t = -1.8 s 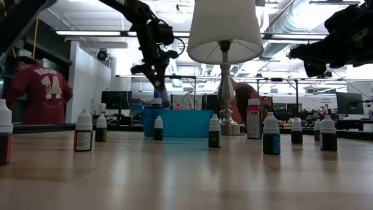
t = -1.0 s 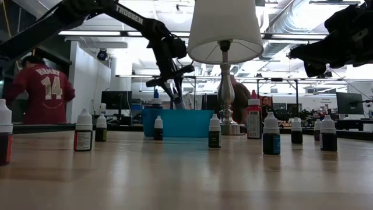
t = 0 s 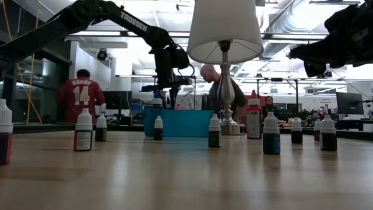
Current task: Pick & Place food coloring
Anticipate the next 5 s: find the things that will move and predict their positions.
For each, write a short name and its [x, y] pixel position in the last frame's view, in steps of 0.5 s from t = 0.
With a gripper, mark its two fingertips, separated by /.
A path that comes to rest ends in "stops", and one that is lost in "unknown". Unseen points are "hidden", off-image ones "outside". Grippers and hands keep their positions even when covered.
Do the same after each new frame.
robot's left gripper: [165, 109]/[171, 109] [167, 109]/[174, 108] [168, 109]/[174, 108] [166, 109]/[176, 107] [170, 109]/[182, 106] [172, 108]/[184, 105] [160, 107]/[173, 107] [137, 107]/[151, 109] [119, 86]/[131, 89] [102, 66]/[112, 65] [79, 55]/[86, 48]

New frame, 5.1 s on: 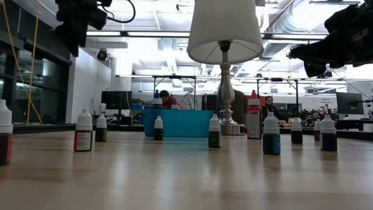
small bottle with yellow-green label: [101, 128] [101, 128] [101, 128] [101, 128] [101, 128] [101, 128] [101, 128] [101, 128] [102, 128] [115, 117] [145, 76]
robot's left gripper: [76, 55]/[82, 47] [81, 60]/[84, 47] [89, 69]/[87, 55] [86, 86]/[78, 79] [100, 105]/[89, 104] [110, 120]/[99, 122] [112, 122]/[101, 125] [110, 123]/[103, 125] [107, 123]/[103, 124] [111, 118]/[110, 118] [147, 74]/[148, 74]

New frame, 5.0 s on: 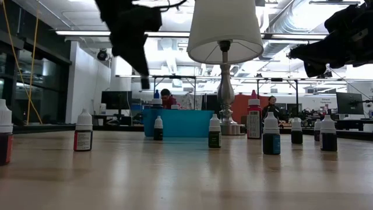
small bottle with yellow-green label: [145, 76] [173, 80] hidden hidden hidden hidden hidden hidden hidden hidden hidden
robot's left gripper: [147, 74]/[148, 74] [173, 75]/[174, 75] [190, 96]/[191, 96] [195, 111]/[197, 111] [197, 119]/[199, 120] [197, 120]/[200, 120] [198, 120]/[202, 120] [198, 120]/[202, 120] [197, 120]/[204, 121] [195, 120]/[203, 121] [193, 112]/[201, 113]

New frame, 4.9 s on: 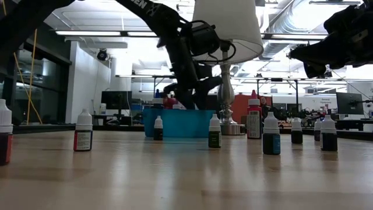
large red food coloring bottle: [254, 116] [254, 116] [254, 116] [254, 116] [254, 116] [254, 116] [254, 116] [254, 116] [255, 116] [255, 111] [245, 93]
robot's left gripper: [194, 114]/[203, 115] [197, 97]/[205, 97] [223, 81]/[229, 77] [241, 71]/[246, 66] [252, 76]/[257, 73] [251, 84]/[256, 86] [249, 94]/[253, 96] [252, 99]/[256, 101] [252, 103]/[256, 105] [251, 103]/[253, 104] [247, 77]/[251, 76]

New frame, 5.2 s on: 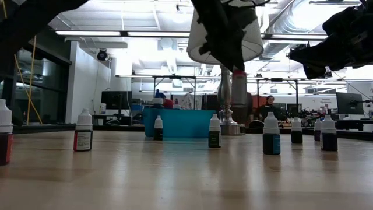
large red food coloring bottle: [239, 82] [216, 61] [193, 63] [177, 69] [173, 86] [169, 103] [170, 111] [168, 112] [163, 111] [157, 114] [154, 116]
robot's left gripper: [234, 70]/[238, 69] [210, 51]/[214, 50] [192, 51]/[195, 49] [170, 57]/[174, 56] [165, 74]/[168, 73] [166, 93]/[169, 93] [172, 102]/[174, 102] [169, 104]/[172, 104] [163, 102]/[165, 102] [158, 106]/[160, 107] [155, 107]/[156, 107]

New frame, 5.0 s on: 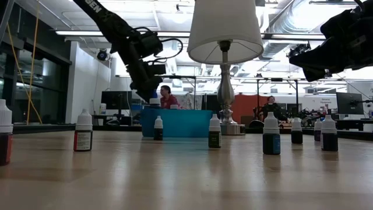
robot's left gripper: [155, 107]/[156, 107] [153, 107]/[156, 108] [155, 102]/[159, 103] [154, 86]/[158, 87] [157, 56]/[161, 56] [171, 34]/[170, 29] [184, 36]/[184, 27] [172, 48]/[168, 35] [91, 57]/[67, 40] [19, 35]/outside outside

